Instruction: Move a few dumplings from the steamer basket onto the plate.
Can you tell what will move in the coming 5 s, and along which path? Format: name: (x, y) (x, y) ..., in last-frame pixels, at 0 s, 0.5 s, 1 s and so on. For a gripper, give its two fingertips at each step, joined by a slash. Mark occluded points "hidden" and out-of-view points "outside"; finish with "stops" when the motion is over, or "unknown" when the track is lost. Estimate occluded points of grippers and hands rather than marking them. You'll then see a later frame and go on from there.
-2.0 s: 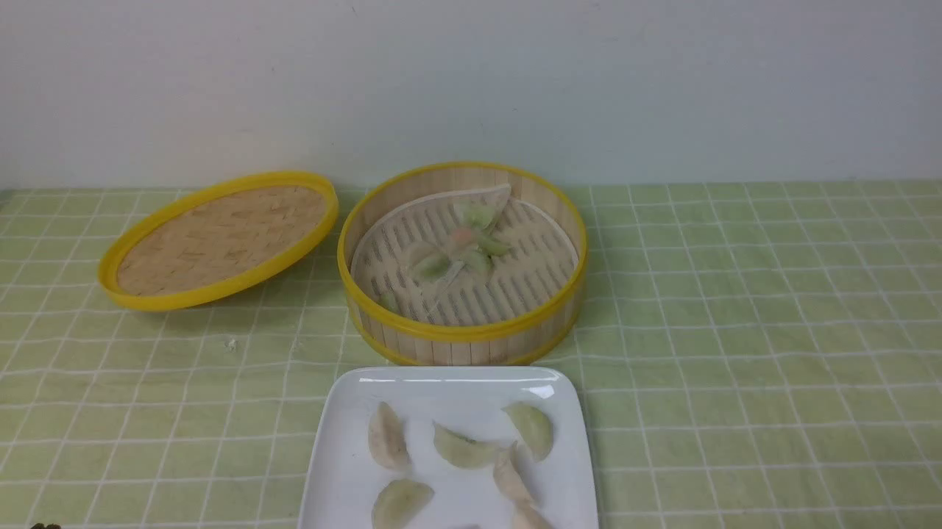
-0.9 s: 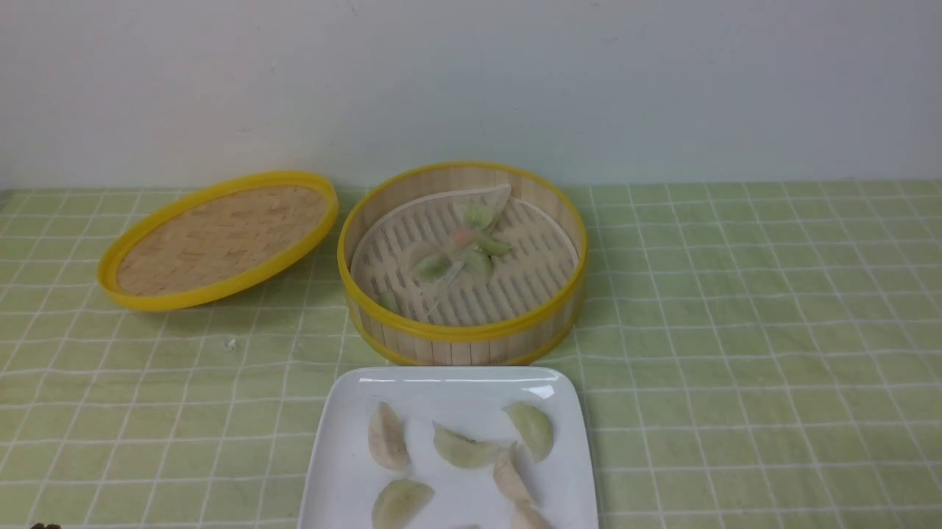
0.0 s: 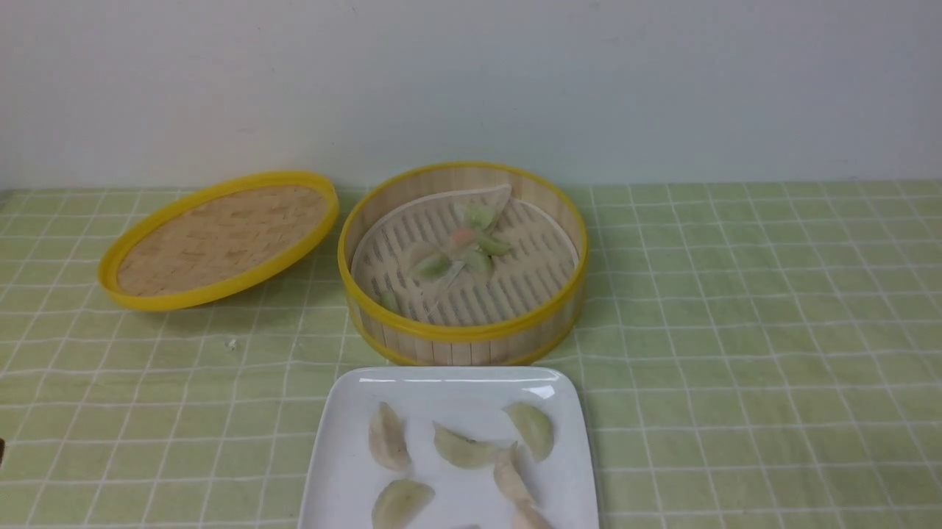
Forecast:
pale pinkish dumpling: (418, 256) (418, 256) (418, 256) (418, 256) (418, 256) (418, 256) hidden (393, 107) (426, 339) (430, 397) (427, 410)
robot's left gripper: outside outside (46, 267)/(46, 267) (281, 249)/(281, 249) (403, 224)/(403, 224) (395, 236)/(422, 250) (407, 250)/(421, 257) (397, 104)/(415, 110) (422, 381)/(439, 392) (438, 367)/(468, 389) (410, 195)/(422, 199)
robot's right gripper: outside outside outside (885, 290)/(885, 290) (885, 291)/(885, 291) (884, 295)/(884, 295) (884, 296)/(884, 296) (883, 313)/(883, 313) (883, 324)/(883, 324) (883, 331)/(883, 331) (883, 332)/(883, 332)

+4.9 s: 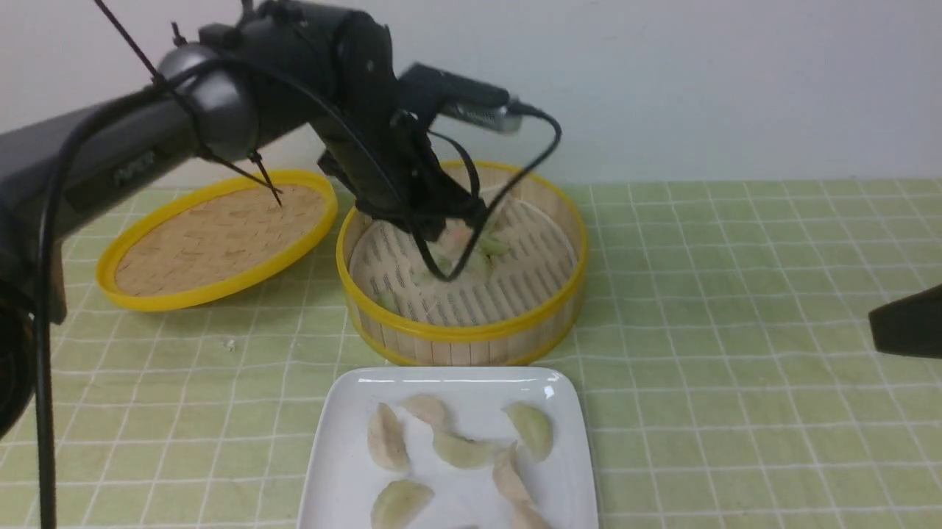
light green dumpling: (433, 267) (433, 267) (430, 260) hidden (333, 460) hidden hidden (340, 519) stops
robot's left gripper: (418, 225)/(437, 232) (414, 239)/(444, 252) (420, 248)/(434, 254) (402, 175)/(419, 181) (335, 488)/(354, 494) (338, 475)/(374, 485) (343, 347)/(343, 347) (231, 393)/(231, 393) (204, 448)/(204, 448) (208, 449)/(208, 449) (220, 454)/(220, 454)
robot's right gripper: (883, 331)/(883, 331) (883, 332)/(883, 332) (885, 334)/(885, 334) (885, 337)/(885, 337) (885, 339)/(885, 339) (864, 316)/(864, 316) (651, 241)/(652, 241) (505, 230)/(526, 222) (465, 273)/(495, 261) (487, 269)/(498, 263) (506, 368)/(520, 359)

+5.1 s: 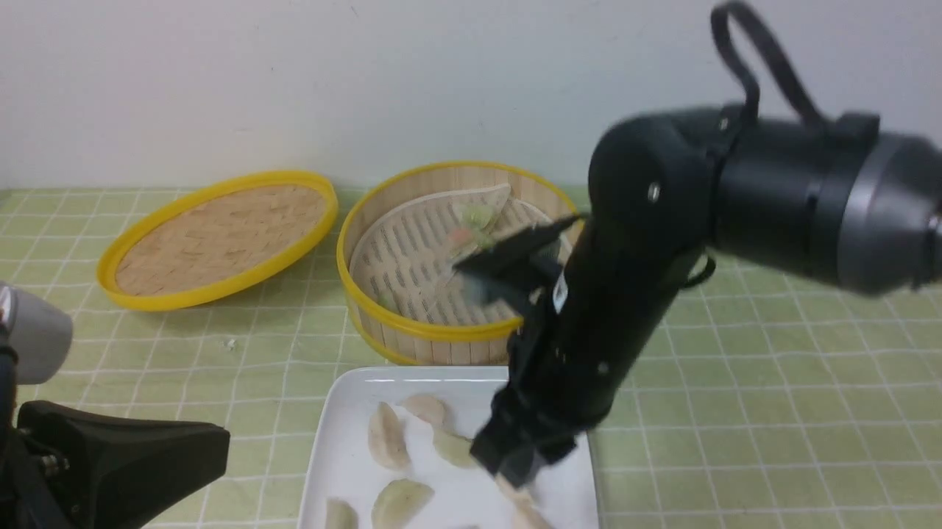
robot's left gripper: (220, 453)/(220, 453) (220, 453)/(220, 453) (220, 430)/(220, 430) (222, 289)/(222, 289) (234, 272)/(234, 272) (234, 278)/(234, 278) (210, 282)/(210, 282) (24, 458)/(24, 458) outside stops
robot's right gripper: (514, 459)/(527, 448) (463, 498)/(498, 470) (583, 284)/(591, 279) outside outside stops

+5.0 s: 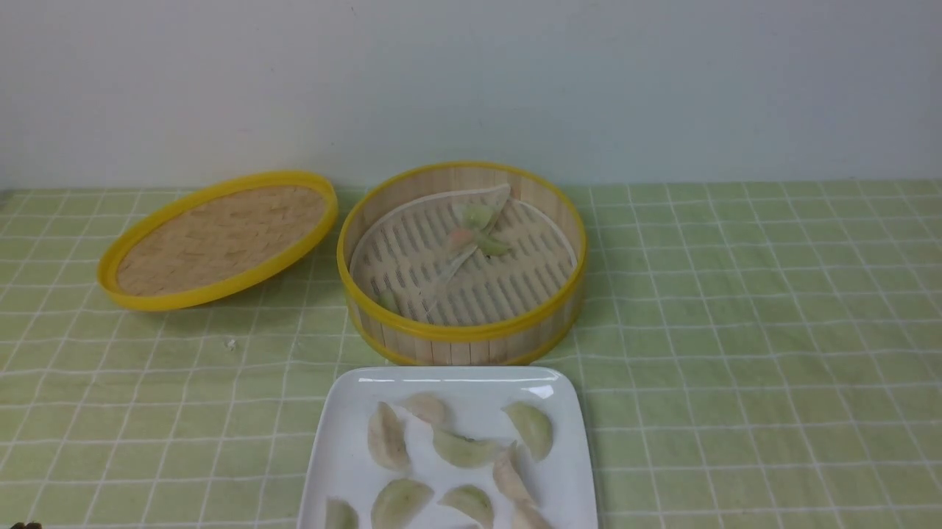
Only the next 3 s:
robot's right gripper: outside outside (920, 510)/(920, 510) outside stops

